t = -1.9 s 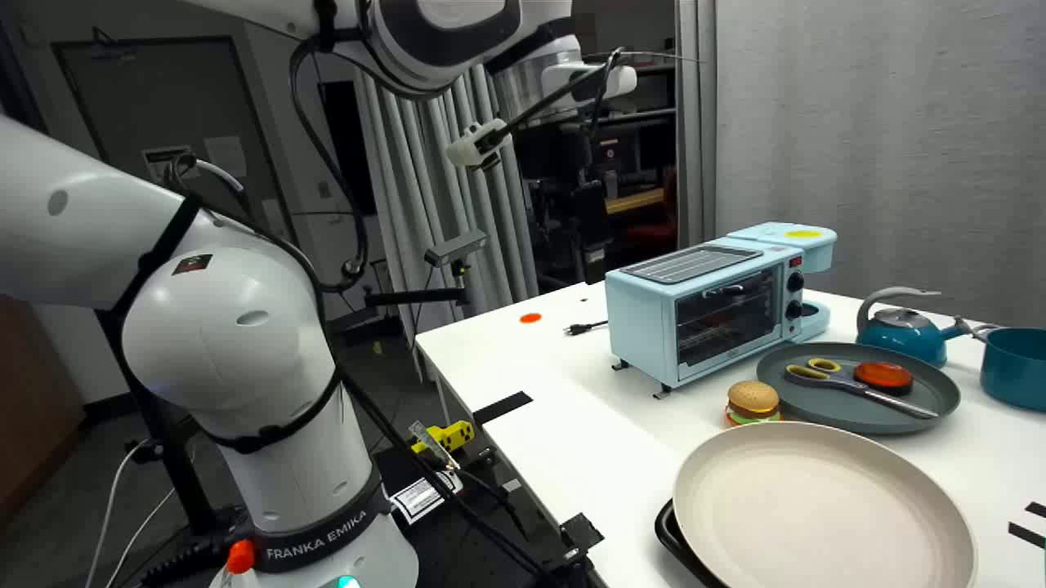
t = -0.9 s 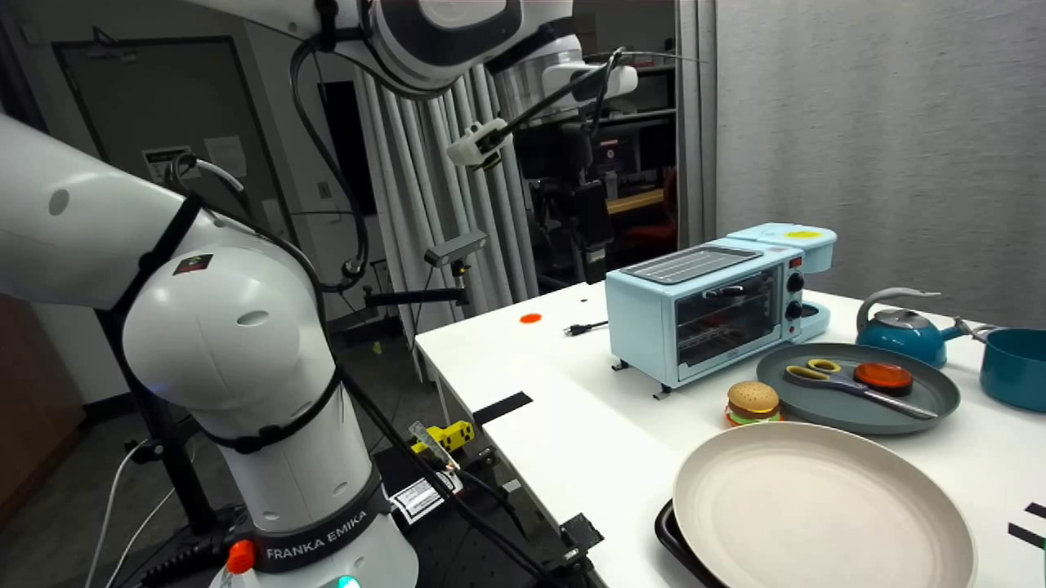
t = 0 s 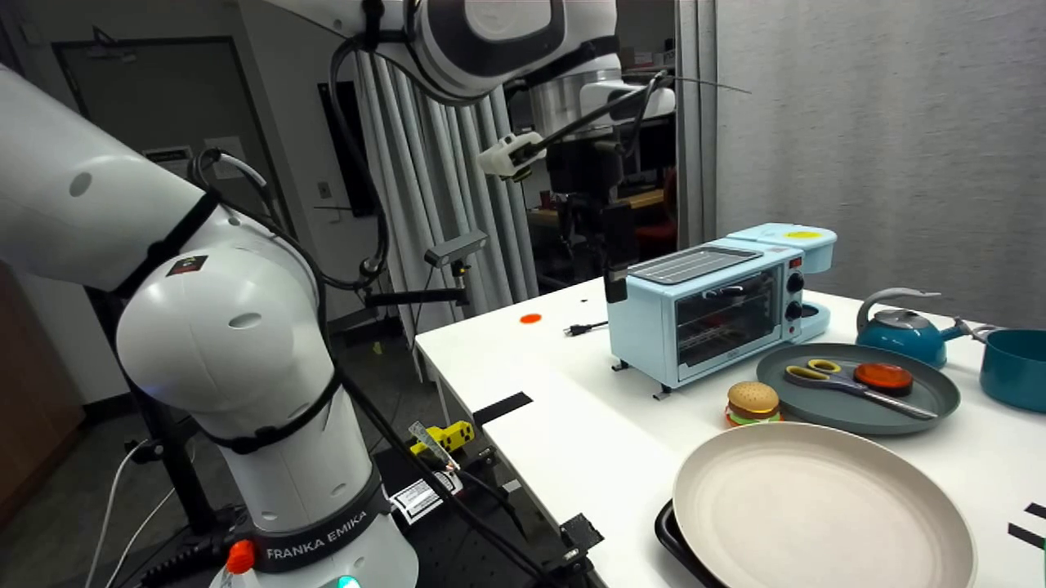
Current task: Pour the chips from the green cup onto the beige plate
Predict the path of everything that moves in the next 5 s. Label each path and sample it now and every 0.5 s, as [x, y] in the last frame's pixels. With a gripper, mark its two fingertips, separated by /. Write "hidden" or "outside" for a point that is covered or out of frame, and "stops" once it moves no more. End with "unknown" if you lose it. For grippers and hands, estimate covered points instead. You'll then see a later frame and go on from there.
gripper: [617, 297]/[586, 278] [703, 313]/[663, 290] [813, 349]/[757, 320] [887, 370]/[818, 339] [887, 370]/[818, 339] [914, 391]/[841, 356] [981, 421]/[900, 378] outside/[962, 419] outside/[1024, 481] outside/[1032, 516] outside/[1041, 537]

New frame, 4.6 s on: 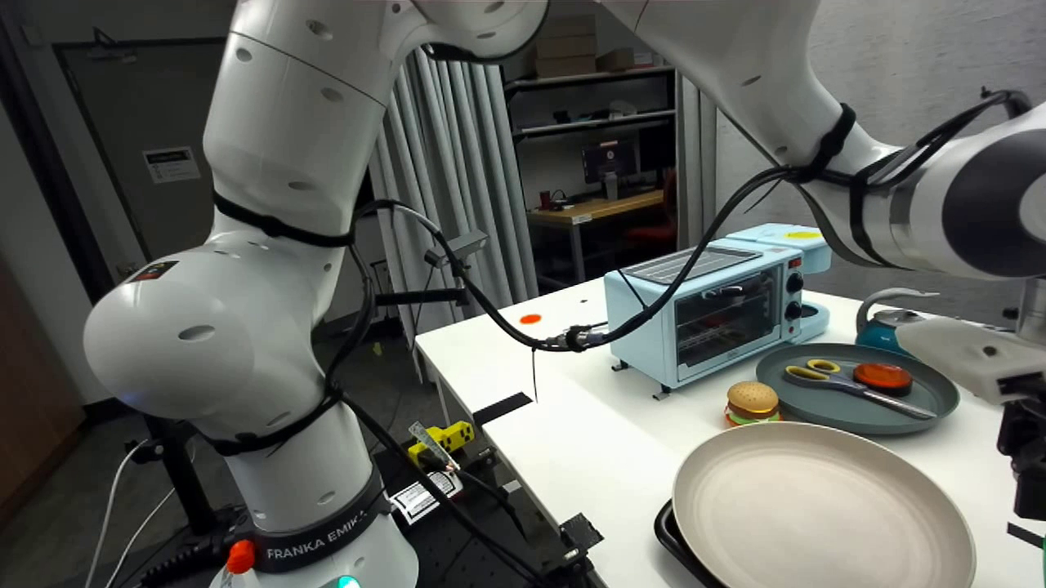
green cup: hidden hidden hidden hidden hidden hidden hidden [979, 389] [954, 383] [908, 371] [866, 356]
yellow chip: hidden hidden hidden hidden hidden hidden hidden [974, 377] [945, 374] [891, 368] [842, 358]
yellow chip: hidden hidden hidden hidden hidden hidden hidden [989, 377] [962, 375] [911, 371] [867, 363]
yellow chip: hidden hidden hidden hidden hidden hidden hidden [1002, 374] [976, 370] [929, 362] [886, 350]
gripper: outside/[1036, 521] outside/[1041, 541] outside outside outside outside outside outside/[1032, 383] [987, 377]/[923, 348] [929, 378]/[866, 352] [907, 356]/[845, 334]

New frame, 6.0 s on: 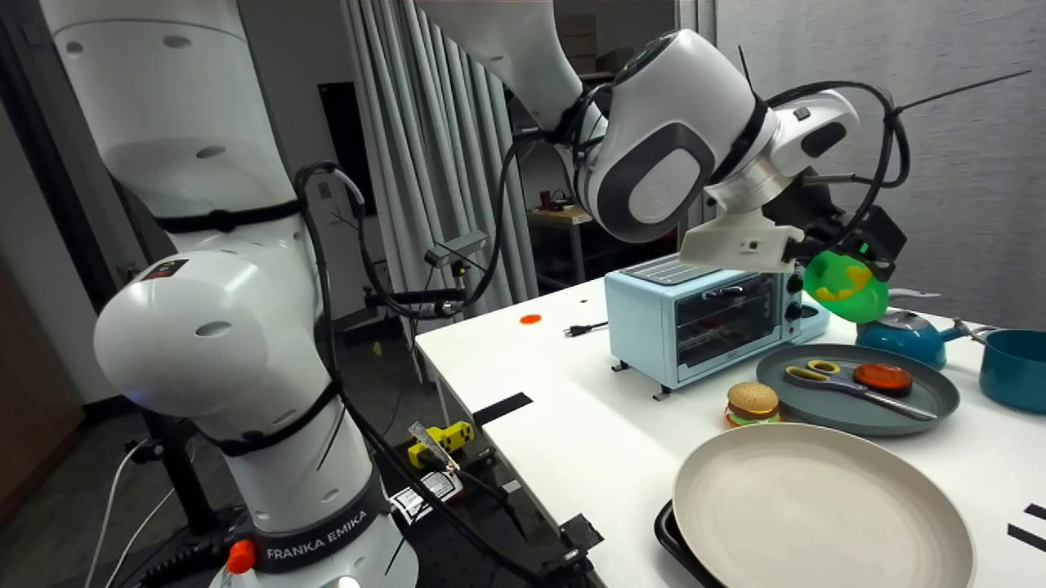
green cup: [845, 286] [872, 320] [914, 340] [891, 314] [882, 276] [886, 258] [898, 228] [909, 198] [907, 193] [887, 171] [867, 148]
yellow chip: [827, 294] [853, 328] [894, 351] [874, 326] [869, 295] [876, 280] [886, 259] [896, 229] [895, 224] [876, 202] [857, 179]
yellow chip: [847, 292] [871, 325] [912, 354] [891, 331] [886, 300] [894, 284] [904, 257] [914, 228] [913, 223] [893, 200] [874, 178]
yellow chip: [858, 276] [882, 317] [928, 346] [902, 320] [898, 290] [904, 275] [913, 247] [922, 217] [920, 213] [901, 190] [882, 168]
gripper: [883, 272]/[822, 269] [910, 306]/[842, 297] [962, 333]/[881, 315] [932, 306]/[856, 292] [925, 270]/[847, 262] [933, 255]/[852, 248] [947, 218]/[864, 214] [954, 185]/[870, 184] [953, 194]/[869, 191] [913, 196]/[837, 192] [907, 141]/[830, 144]

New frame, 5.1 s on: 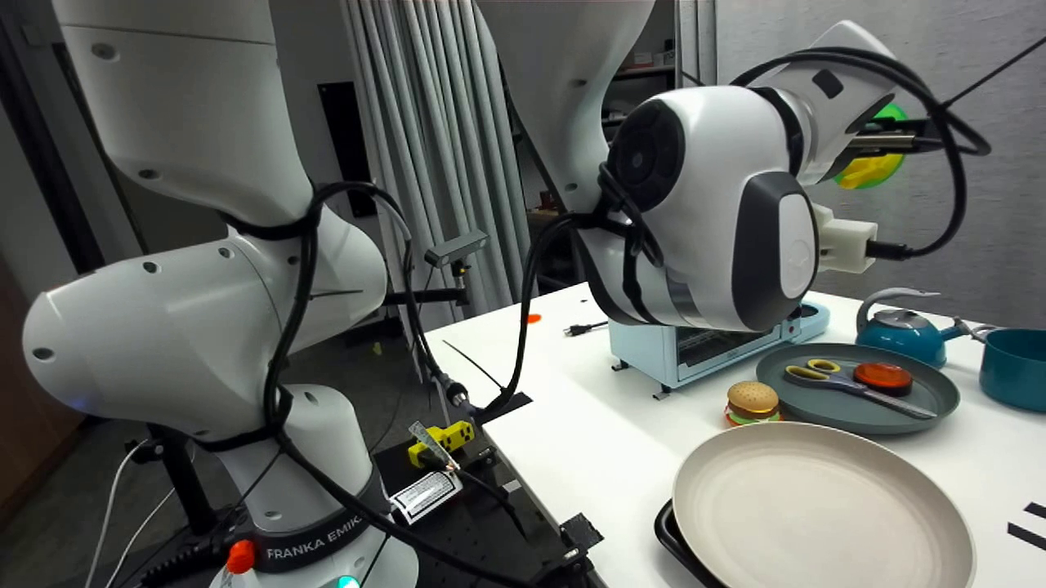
green cup: [865, 145] [860, 165] [856, 185] [840, 197] [847, 193] [892, 180] [974, 132] hidden hidden hidden hidden
yellow chip: [855, 176] [832, 279] [809, 382] [738, 574] [732, 554] stops
yellow chip: [871, 175] [850, 272] [829, 369] [789, 470] [757, 560] stops
yellow chip: [879, 165] [868, 189] [856, 212] [818, 395] [786, 568] stops
gripper: [908, 134]/[831, 138] [908, 122]/[828, 129] [892, 162]/[814, 164] [890, 172]/[811, 172] [883, 175]/[805, 177] [926, 174]/[842, 174] [1029, 121]/[937, 123] outside outside outside outside

